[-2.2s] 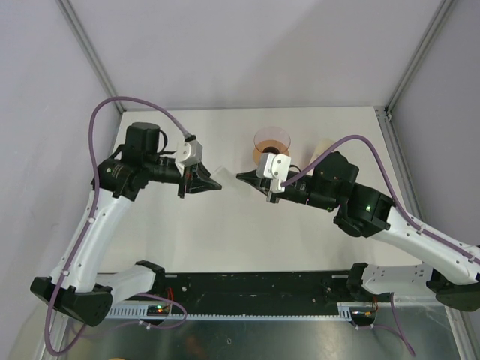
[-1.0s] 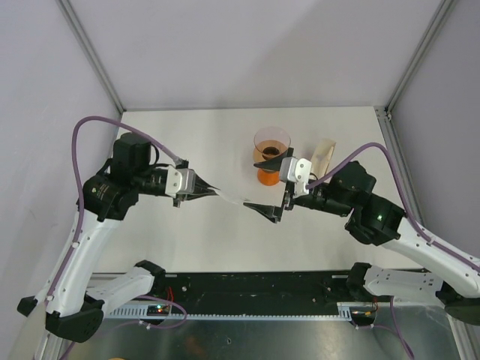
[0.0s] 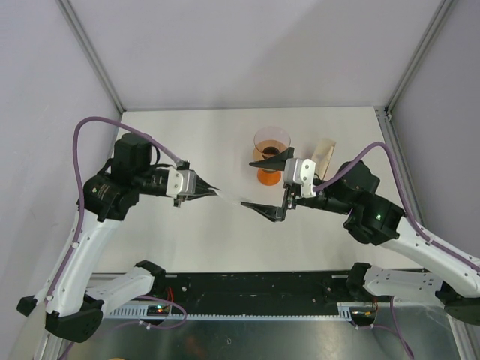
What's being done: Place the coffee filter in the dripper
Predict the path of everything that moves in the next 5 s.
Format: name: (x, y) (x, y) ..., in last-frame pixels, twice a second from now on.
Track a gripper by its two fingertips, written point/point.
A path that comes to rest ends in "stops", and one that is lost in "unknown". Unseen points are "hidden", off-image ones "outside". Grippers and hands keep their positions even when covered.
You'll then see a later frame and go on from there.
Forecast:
right gripper: (249, 164)/(241, 202) (247, 165)/(239, 198) (250, 163)/(243, 192) (255, 165)/(249, 195) (251, 169)/(246, 201) (248, 170)/(244, 202) (246, 170)/(242, 202) (245, 172)/(242, 205) (245, 173)/(242, 205) (243, 172)/(240, 204) (241, 174)/(239, 199)

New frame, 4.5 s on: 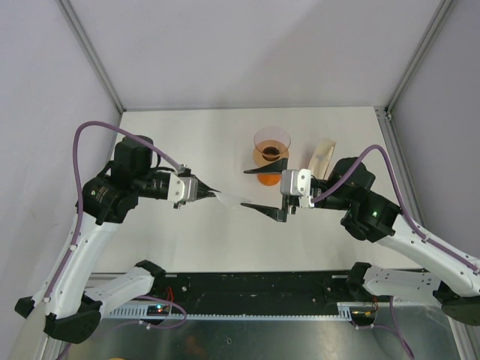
white paper coffee filter: (230, 200) (231, 193) (230, 187) (228, 187) (225, 186) (227, 187) (236, 199) (237, 198) (230, 186) (224, 182) (219, 181)
left gripper: (221, 192)/(217, 195) (221, 194)/(220, 196) (221, 195)/(221, 197) (221, 197)/(221, 198) (220, 198)/(220, 200) (219, 197)/(219, 200) (218, 177)/(220, 198) (213, 169)/(219, 197) (206, 173)/(215, 197) (209, 180)/(213, 191) (210, 179)/(212, 184)
right gripper: (243, 172)/(240, 204) (241, 174)/(238, 198) (243, 170)/(240, 191) (240, 171)/(238, 192) (234, 173)/(234, 191) (227, 182)/(228, 201) (232, 197)/(234, 207) (232, 200)/(232, 204) (226, 193)/(224, 193) (220, 188)/(217, 189) (217, 187)/(214, 188)

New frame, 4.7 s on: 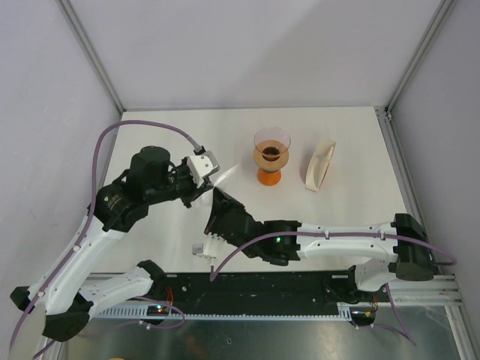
white paper coffee filter: (221, 182) (218, 179) (214, 177) (214, 164) (215, 150) (219, 141) (220, 141) (216, 143) (215, 144) (218, 143) (222, 142)
left gripper: (211, 182)/(213, 187) (209, 176)/(211, 181) (207, 170)/(209, 174) (208, 158)/(209, 162) (209, 150)/(210, 153) (211, 143)/(212, 147) (213, 140)/(215, 143) (213, 138)/(214, 142) (213, 139)/(214, 142) (214, 138)/(215, 142) (218, 138)/(219, 142)
right gripper: (217, 187)/(215, 188) (216, 186)/(213, 188) (215, 184)/(212, 187) (228, 162)/(215, 180) (225, 147)/(222, 167) (220, 139)/(227, 157) (218, 137)/(223, 156) (215, 136)/(217, 158) (215, 136)/(216, 157) (218, 135)/(219, 155) (224, 133)/(226, 153)

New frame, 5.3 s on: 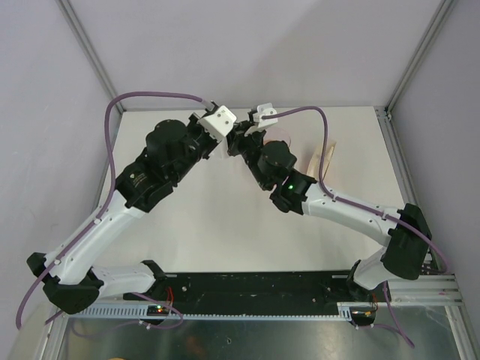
white paper coffee filter: (227, 142) (235, 135) (242, 132) (258, 130) (280, 125) (270, 139) stops
left gripper: (222, 138)/(223, 142) (229, 131)/(230, 134) (233, 129)/(234, 135) (236, 116)/(242, 132) (226, 94)/(239, 108) (228, 105)/(240, 112) (228, 107)/(240, 112) (222, 107)/(235, 111) (203, 106)/(216, 108) (190, 104)/(203, 105) (185, 104)/(198, 105)
right gripper: (228, 133)/(229, 151) (241, 120)/(241, 144) (246, 122)/(245, 143) (263, 120)/(261, 137) (287, 125)/(287, 129) (275, 140)/(278, 142) (271, 142)/(279, 141) (270, 139)/(282, 136) (268, 146)/(277, 147) (270, 148)/(277, 151) (276, 143)/(285, 142)

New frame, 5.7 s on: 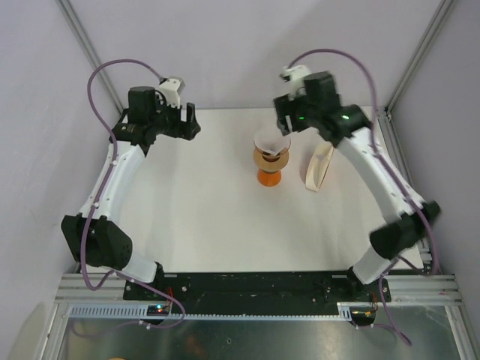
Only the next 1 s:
left gripper: (178, 104)/(191, 104) (147, 134)/(162, 134) (144, 155)/(159, 153)
right gripper: (284, 135)/(298, 130) (350, 163)/(365, 169) (354, 191)/(368, 198)

